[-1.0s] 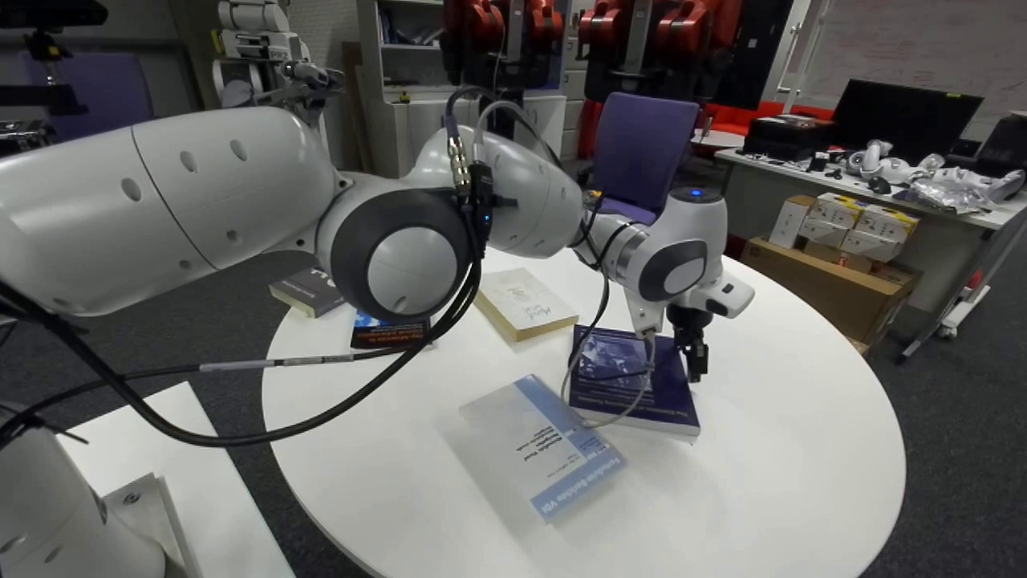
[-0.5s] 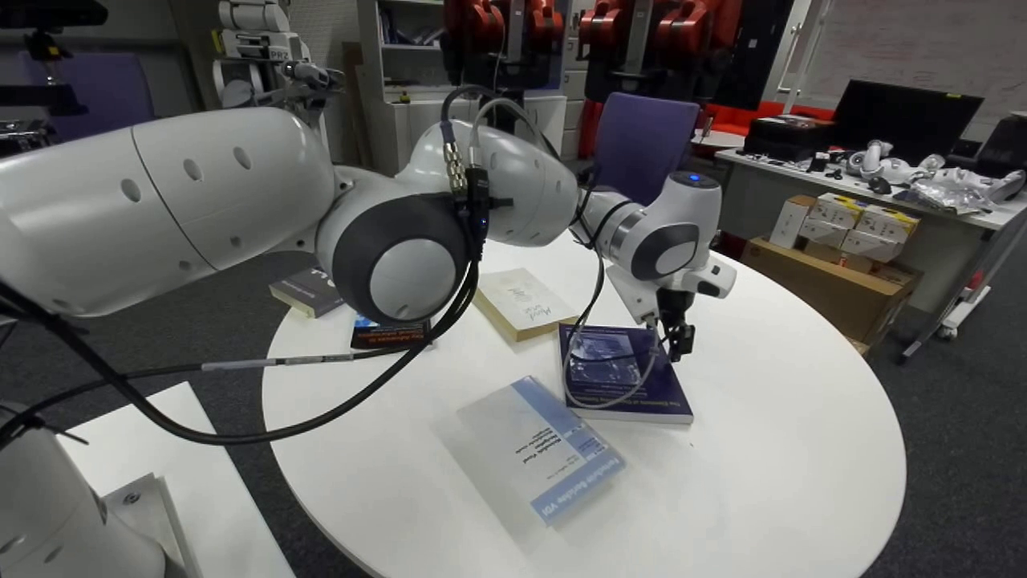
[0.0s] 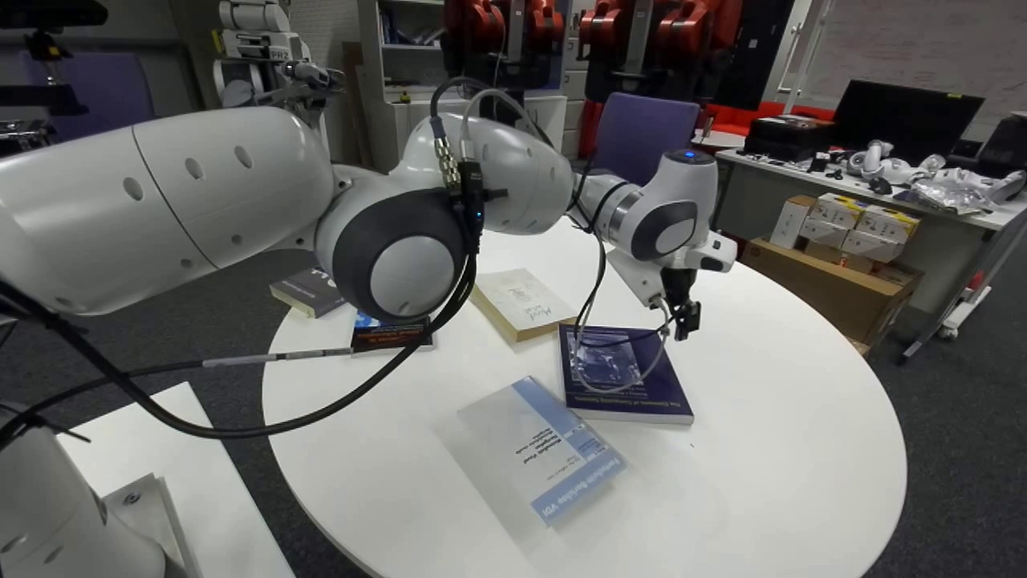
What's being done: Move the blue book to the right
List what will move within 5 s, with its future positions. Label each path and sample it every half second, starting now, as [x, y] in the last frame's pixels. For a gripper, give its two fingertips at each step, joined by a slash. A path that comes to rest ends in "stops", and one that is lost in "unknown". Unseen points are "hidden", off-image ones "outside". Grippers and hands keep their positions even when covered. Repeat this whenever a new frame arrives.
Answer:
dark blue book: [619, 371] [619, 371] [619, 371] [613, 368] [602, 368] [596, 368] [593, 368] [589, 369] [585, 373] [582, 380] [581, 382]
light blue and white book: [538, 442] [538, 442] [538, 442] [538, 442] [535, 445] [532, 448] [531, 448] [531, 448] [528, 452] [521, 458] [518, 461]
gripper: [680, 340]/[656, 311] [705, 356]/[682, 327] [693, 386]/[672, 356] [669, 363]/[646, 331] [639, 350]/[615, 318] [636, 352]/[608, 320] [627, 346]/[595, 317] [622, 344]/[588, 317] [613, 348]/[578, 323] [612, 358]/[577, 331] [631, 356]/[596, 330]

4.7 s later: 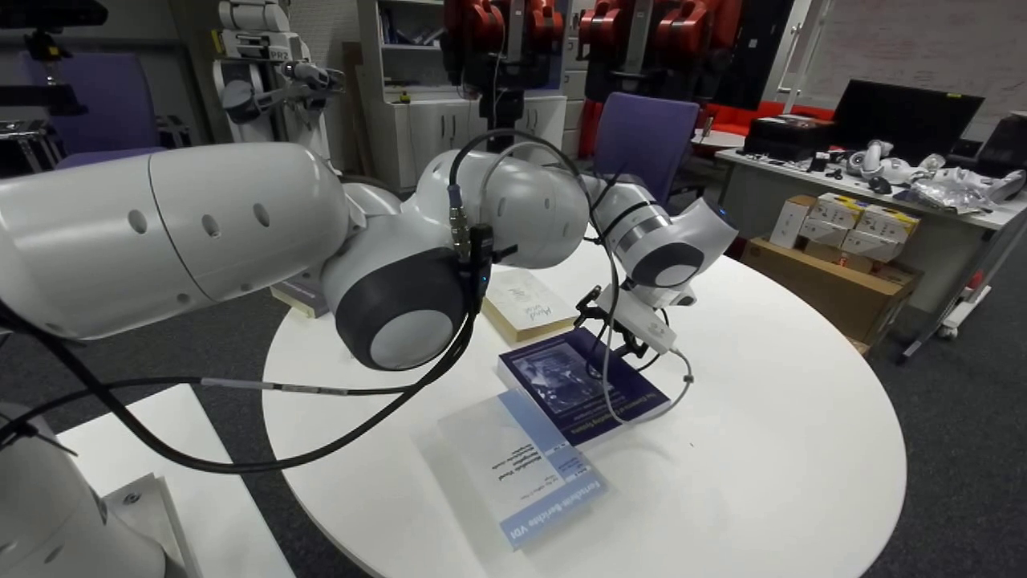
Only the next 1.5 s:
gripper: [612, 359]/[577, 332] [642, 337]/[606, 313] [656, 274]/[617, 261] [626, 245]/[585, 237]

